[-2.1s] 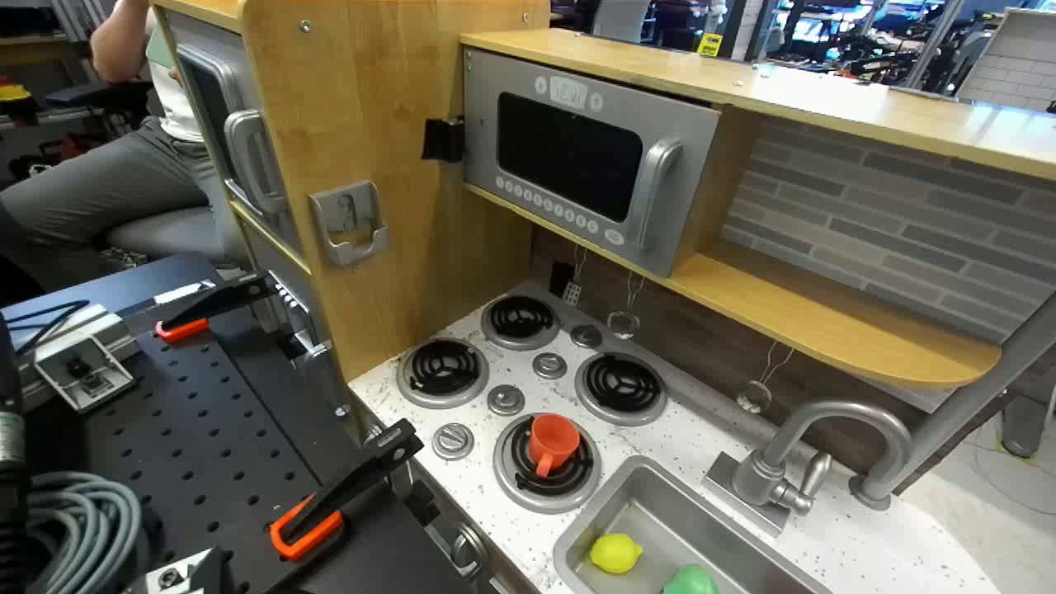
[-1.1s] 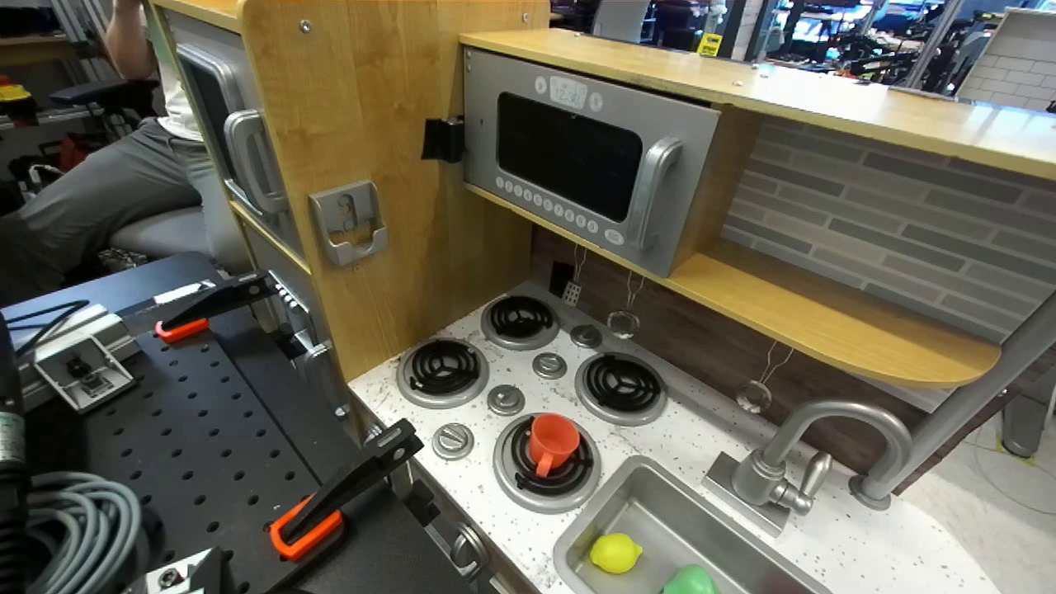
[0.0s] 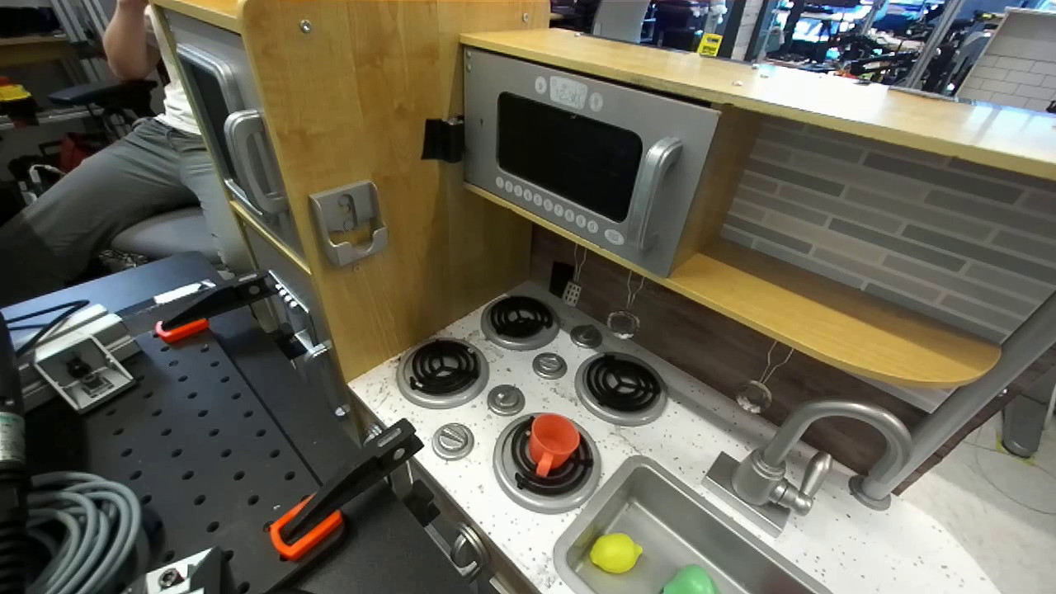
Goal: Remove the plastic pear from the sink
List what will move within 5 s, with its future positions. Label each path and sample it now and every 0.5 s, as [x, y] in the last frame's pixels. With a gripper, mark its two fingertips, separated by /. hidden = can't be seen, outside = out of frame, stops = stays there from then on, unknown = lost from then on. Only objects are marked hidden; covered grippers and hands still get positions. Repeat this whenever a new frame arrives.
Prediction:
black two-finger gripper: outside outside outside [771, 170]/[960, 256] [748, 285]/[911, 374] [724, 408]/[857, 501] [701, 513]/[809, 592] [689, 561]/[783, 592] [685, 586]/[771, 592] [678, 588]/[761, 592] [673, 575]/[753, 592]

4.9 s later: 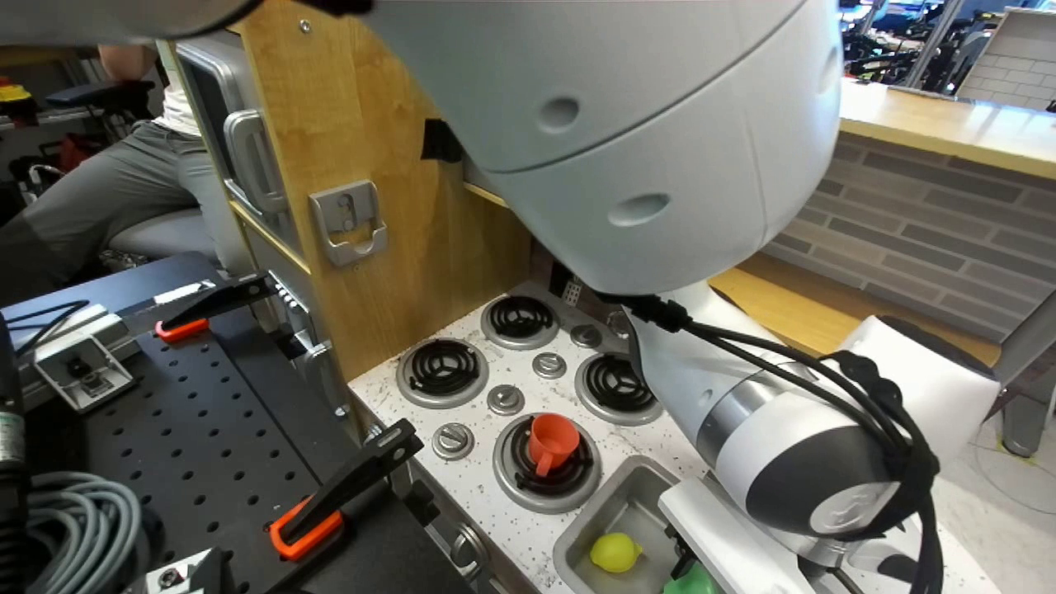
green plastic pear: [690, 589] [690, 589] [700, 590] [726, 591] [755, 592] hidden hidden hidden hidden hidden hidden
black two-finger gripper: [675, 576]/[756, 592] [669, 574]/[747, 592] [675, 577]/[746, 592] [698, 586]/[754, 592] [727, 589]/[774, 592] [796, 590]/[848, 592] [851, 592]/[908, 592] outside outside outside outside

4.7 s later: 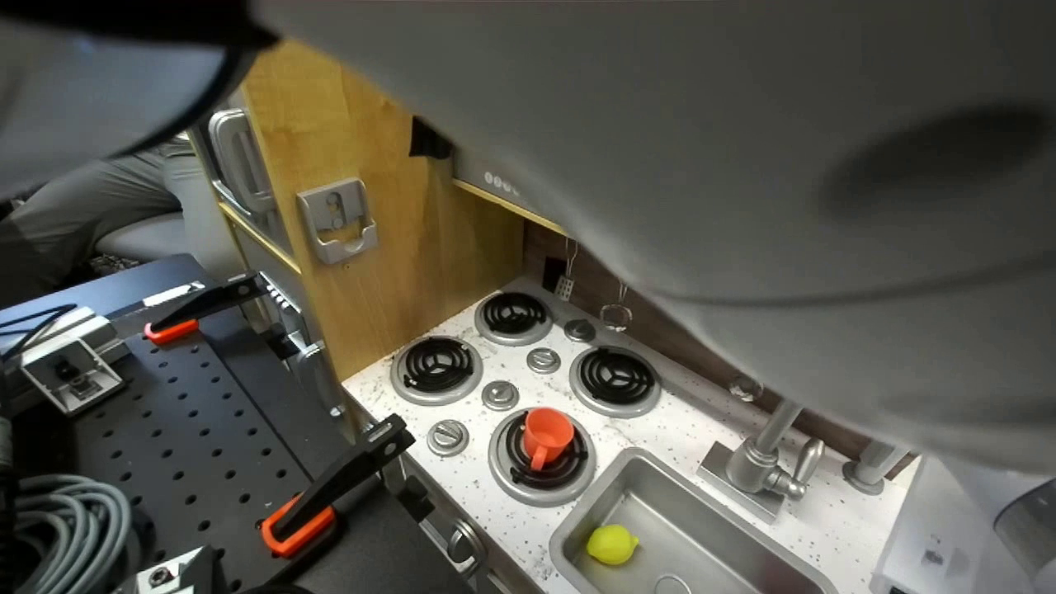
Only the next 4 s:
black two-finger gripper: outside outside outside outside [855, 592]/[960, 592] [847, 592]/[974, 592] [833, 582]/[987, 592] [703, 478]/[870, 533] [625, 416]/[800, 497]

